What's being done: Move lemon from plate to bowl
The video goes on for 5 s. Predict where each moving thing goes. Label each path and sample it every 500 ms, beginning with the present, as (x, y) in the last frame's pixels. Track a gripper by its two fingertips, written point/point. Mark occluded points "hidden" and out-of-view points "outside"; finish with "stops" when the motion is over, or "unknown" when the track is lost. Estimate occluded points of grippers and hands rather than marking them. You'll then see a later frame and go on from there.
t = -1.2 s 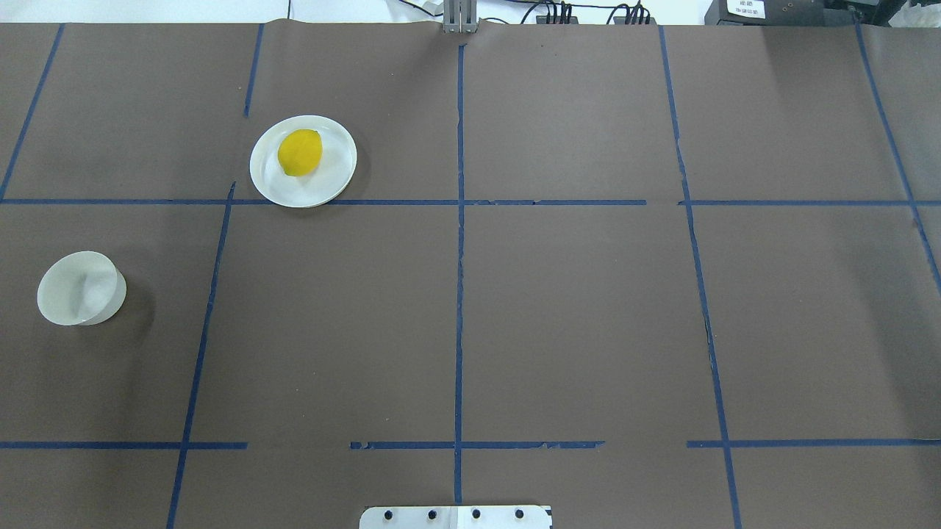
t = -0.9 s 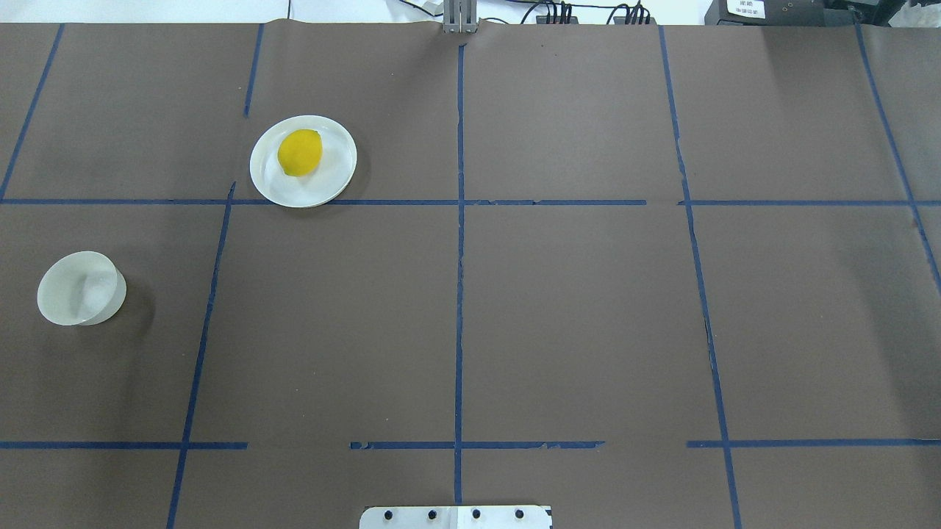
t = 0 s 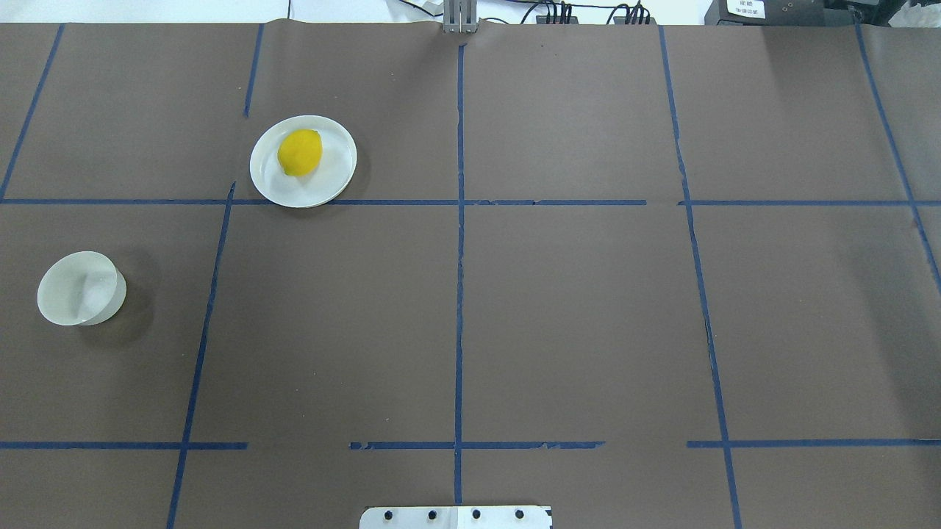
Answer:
yellow lemon: (300, 153) (300, 153) (300, 153) (300, 153) (300, 153) (300, 153) (297, 150) (275, 139) (200, 152) (125, 203) (89, 256)
robot's left gripper: outside (55, 100)/(109, 110) (173, 111)/(228, 114) (241, 118)/(292, 120) (263, 137)/(312, 140) (271, 149)/(318, 153) (278, 159)/(324, 162) (266, 141)/(298, 142) (191, 152)/(227, 153) (110, 212)/(150, 210) (77, 267)/(116, 264)

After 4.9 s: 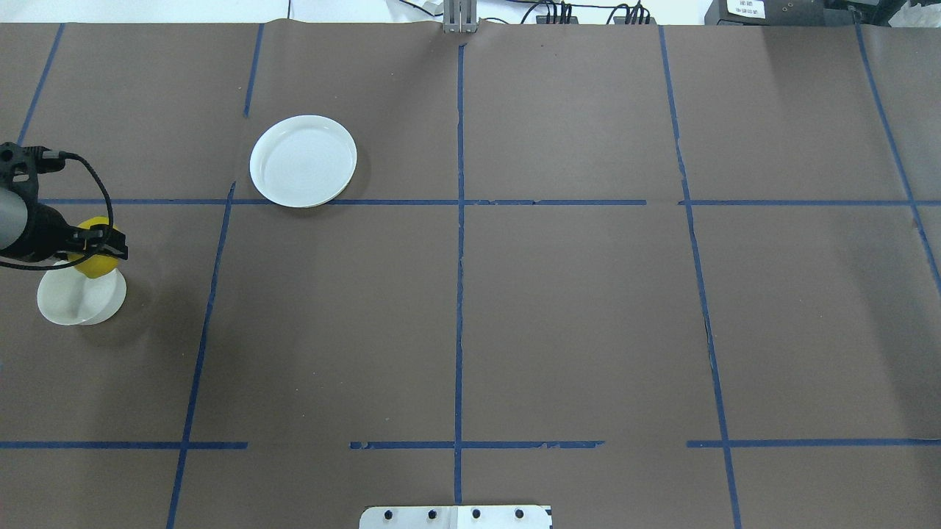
yellow lemon: (94, 247) (78, 274) (70, 284) (79, 289) stops
robot's left gripper: (83, 256)/(122, 253) (63, 283)/(102, 279) (56, 291)/(96, 288) (41, 288)/(99, 289) (12, 266)/(69, 274) outside outside outside outside outside outside

